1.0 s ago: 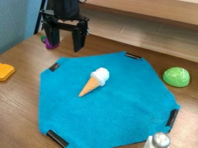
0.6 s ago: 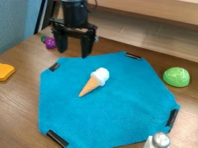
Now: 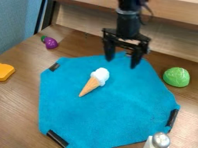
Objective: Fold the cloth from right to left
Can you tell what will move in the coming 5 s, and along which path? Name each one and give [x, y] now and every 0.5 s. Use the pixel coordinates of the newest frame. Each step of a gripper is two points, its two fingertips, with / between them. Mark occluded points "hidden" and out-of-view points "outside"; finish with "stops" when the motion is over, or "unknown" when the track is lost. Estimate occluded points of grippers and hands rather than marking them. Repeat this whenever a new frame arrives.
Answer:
blue cloth: [105, 100] [105, 100] [105, 100] [105, 101] [106, 101] [103, 101] [92, 96] [87, 93] [83, 91] [79, 88] [78, 89]
toy ice cream cone: [96, 81] [96, 81] [96, 81] [97, 81] [99, 82] [101, 83] [101, 84] hidden hidden hidden hidden
black robot gripper: [109, 61]/[132, 68] [141, 82]/[167, 93] [158, 104]/[185, 116] [157, 110]/[178, 121] [160, 116]/[173, 124] [162, 113]/[167, 116] [148, 89]/[152, 90] [122, 81]/[126, 82] [96, 74]/[100, 74] [70, 66]/[74, 66] [67, 61]/[75, 63]

